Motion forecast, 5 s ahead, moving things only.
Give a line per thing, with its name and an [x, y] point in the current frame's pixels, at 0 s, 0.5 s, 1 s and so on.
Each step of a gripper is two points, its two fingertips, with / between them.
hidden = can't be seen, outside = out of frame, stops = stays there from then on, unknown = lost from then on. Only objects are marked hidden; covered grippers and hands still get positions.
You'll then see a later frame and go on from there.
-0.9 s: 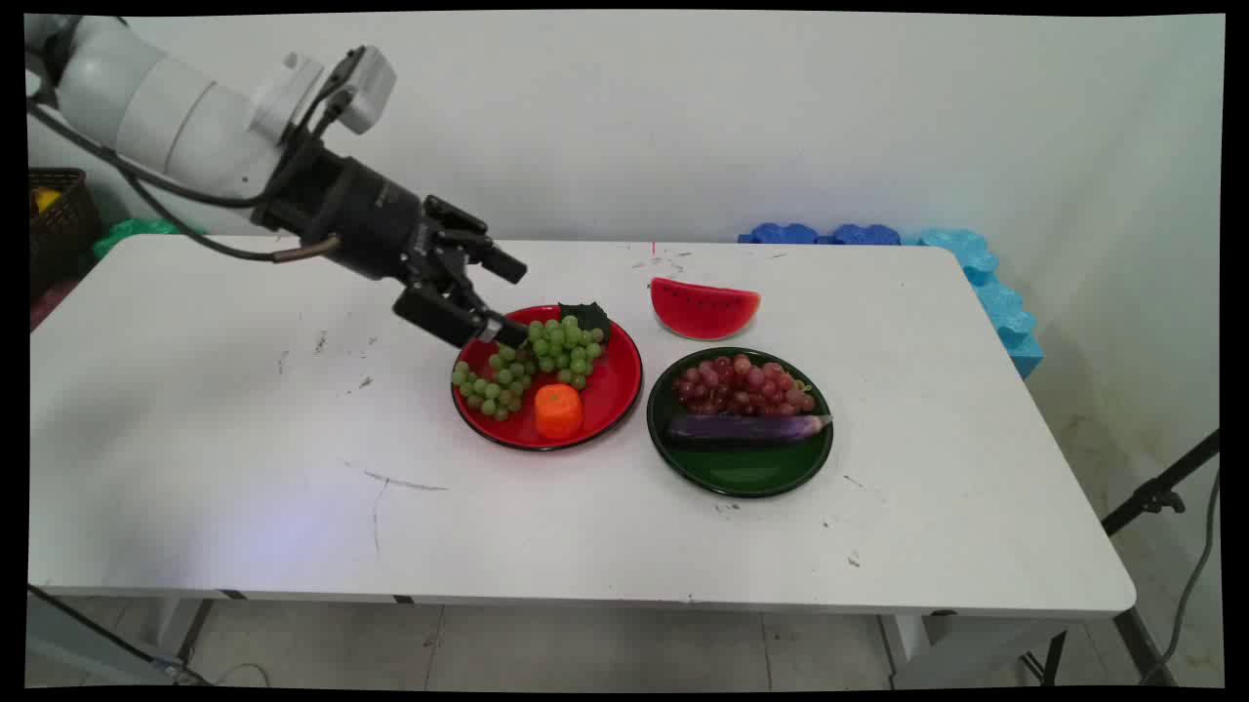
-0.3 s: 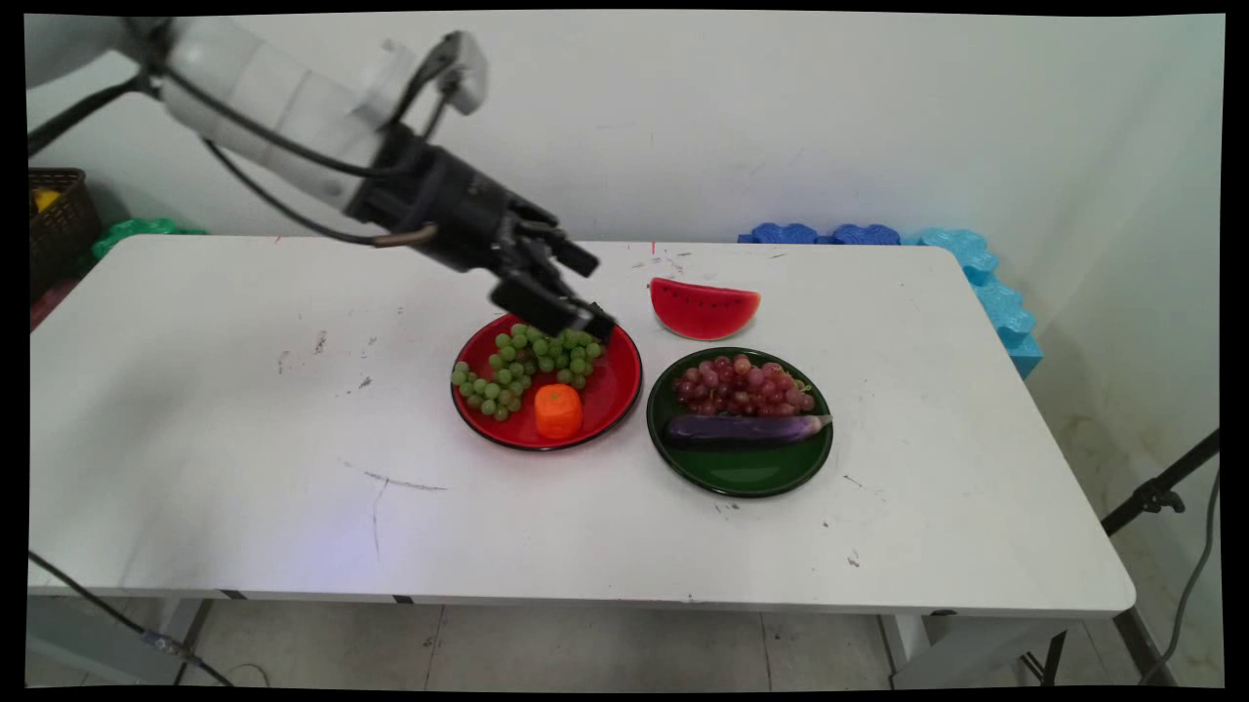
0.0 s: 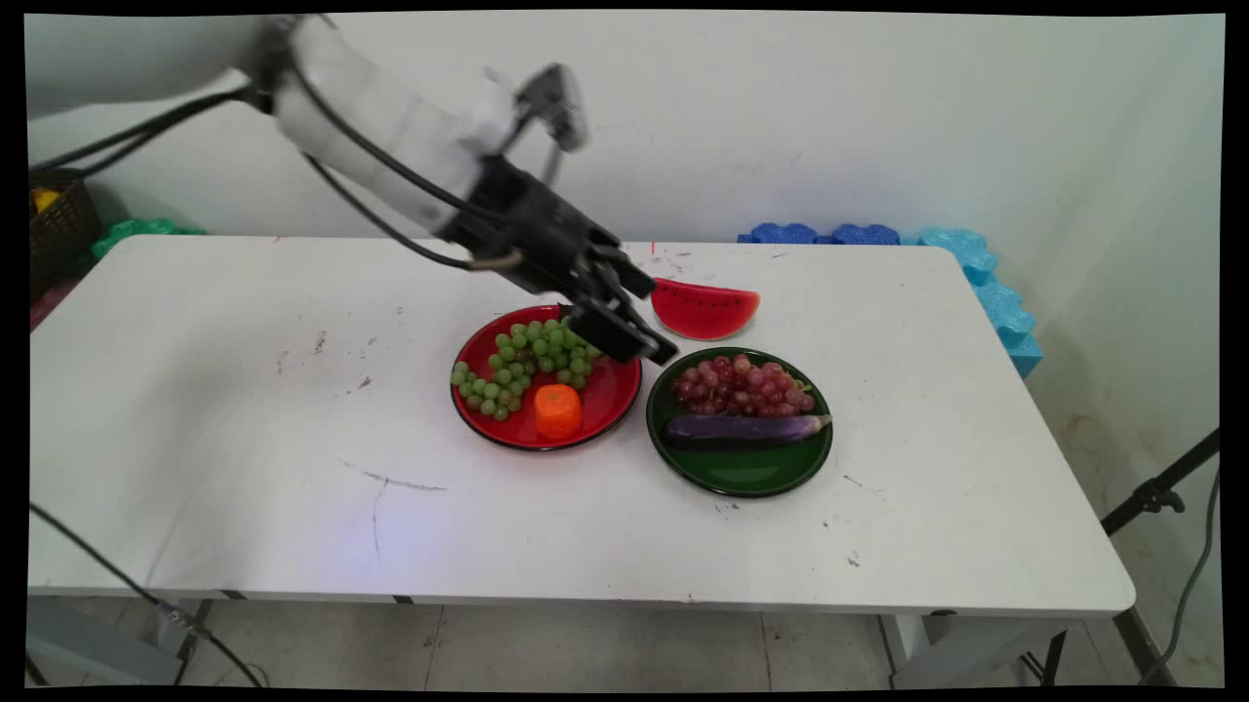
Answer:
purple eggplant: [747, 427] [747, 427] [747, 427] [747, 427] [747, 427] [749, 432] [754, 433] [762, 401] [745, 363] [700, 379] [659, 445]
black robot gripper: [673, 355]/[650, 291] [725, 406]/[706, 342] [740, 441]/[724, 376] [744, 452]/[731, 390] [747, 464]/[738, 404] [744, 453]/[739, 418] [747, 450]/[743, 421] [757, 414]/[751, 386] [742, 372]/[736, 346] [693, 387]/[692, 360] [649, 455]/[655, 428]

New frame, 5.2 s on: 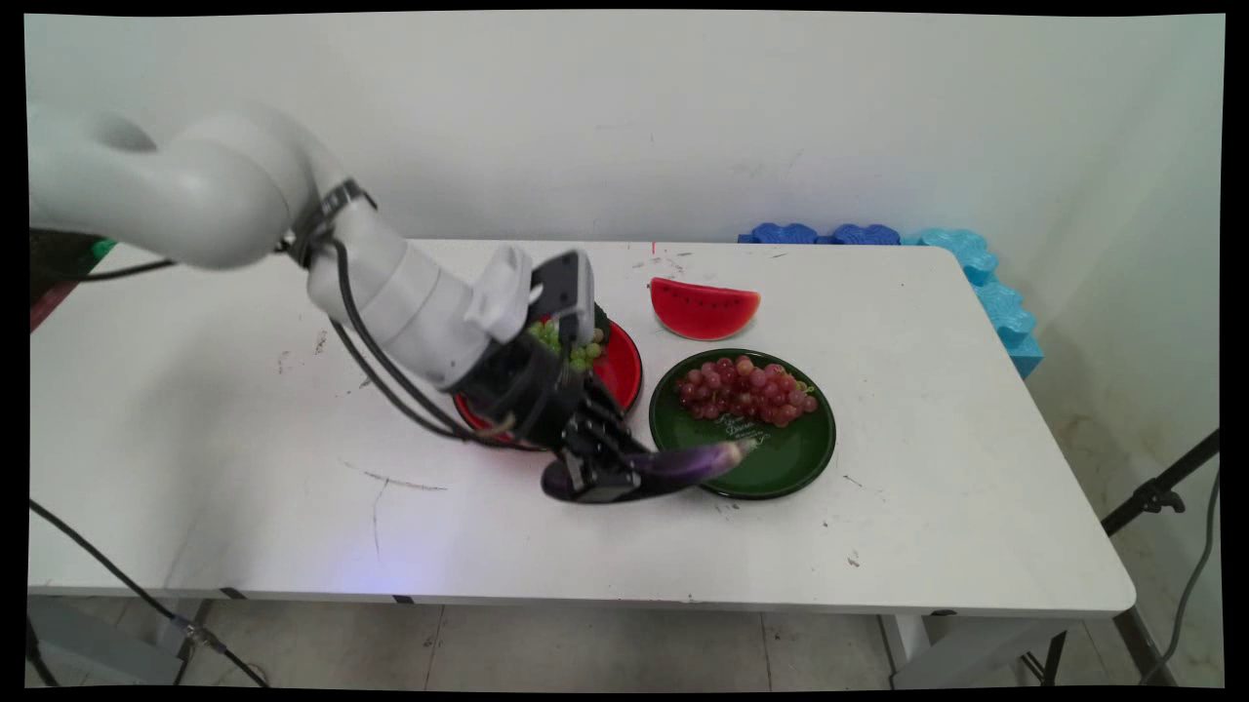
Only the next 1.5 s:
purple eggplant: [644, 474] [646, 497] [648, 520] [650, 542]
black robot gripper: [632, 486]/[642, 458] [634, 513]/[645, 475] [636, 540]/[649, 491] [638, 566]/[652, 507]

